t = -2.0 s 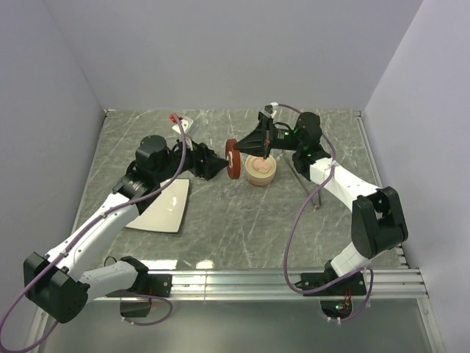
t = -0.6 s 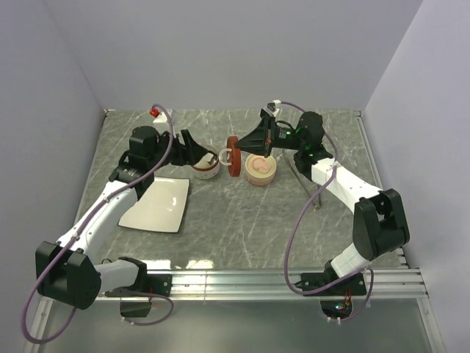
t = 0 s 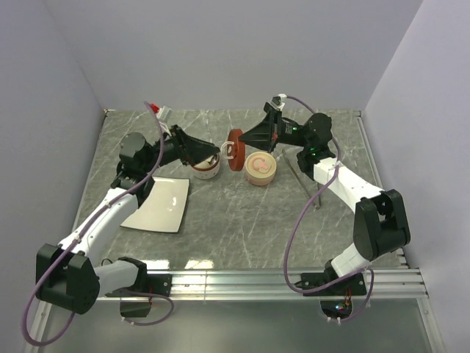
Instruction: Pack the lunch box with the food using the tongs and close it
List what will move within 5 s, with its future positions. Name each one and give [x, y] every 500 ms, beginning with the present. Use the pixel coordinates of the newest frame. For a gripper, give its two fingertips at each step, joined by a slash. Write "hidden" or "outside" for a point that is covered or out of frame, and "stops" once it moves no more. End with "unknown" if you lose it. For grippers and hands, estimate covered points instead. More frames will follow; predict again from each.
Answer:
red-brown round lid with white handle: [235, 150] [236, 151] [230, 151] [205, 146] [201, 149] [203, 152] [204, 155] [204, 156] [203, 157] [203, 155] [201, 153]
robot's left gripper: [214, 145]/[219, 149] [228, 153]/[231, 154] [227, 153]/[227, 153] [202, 145]/[202, 145] [201, 149]/[201, 149] [202, 152]/[203, 152] [204, 155]/[205, 155] [204, 155]/[204, 155] [204, 155]/[204, 155] [203, 152]/[204, 152] [202, 151]/[202, 151]
robot's right gripper: [239, 138]/[239, 138] [240, 138]/[240, 138] [243, 134]/[241, 146] [262, 125]/[264, 137] [266, 126]/[269, 137] [267, 131]/[270, 142] [267, 134]/[270, 145] stops

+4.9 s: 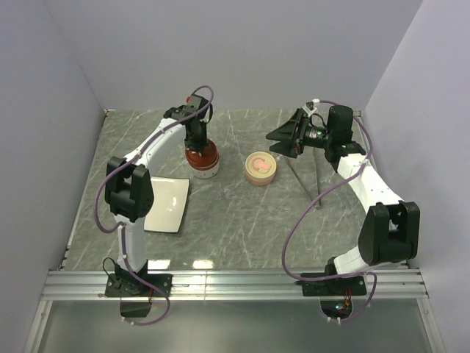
red-brown round lid with white handle: [201, 153] [202, 152] [202, 153] [202, 155] [202, 155] [203, 156] [204, 157] [213, 163] [223, 170] stops
white round lunch box with red rim: [205, 163] [205, 163] [205, 163] [205, 163] [205, 163] [205, 163] [205, 163] [213, 169] [223, 177] stops
robot's left gripper: [201, 152]/[202, 152] [203, 151]/[203, 151] [203, 151]/[203, 151] [202, 153]/[202, 153] [202, 154]/[202, 154] [203, 155]/[204, 155] [203, 155]/[204, 155] [211, 162]/[212, 162] [225, 170]/[225, 170] stops

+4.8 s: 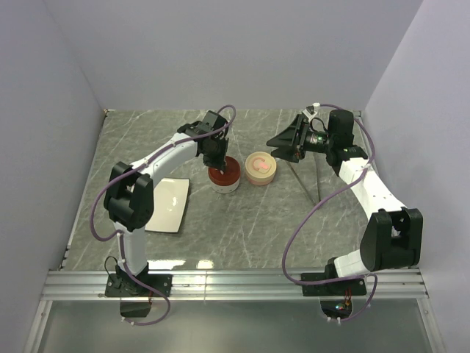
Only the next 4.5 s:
robot's left gripper: [224, 170]/[225, 170] [221, 170]/[224, 170] [217, 161]/[226, 163] [212, 158]/[212, 158] [223, 166]/[223, 166] [231, 171]/[231, 171] [228, 163]/[229, 163] [197, 141]/[218, 147] [172, 163]/[193, 165] unknown
robot's right gripper: [267, 143]/[271, 153] [267, 142]/[271, 152] [268, 142]/[271, 152] [272, 138]/[276, 148] [302, 127]/[305, 137] [301, 131]/[304, 141] [301, 133]/[304, 143] [296, 145]/[307, 150] [307, 181]/[327, 177] unknown

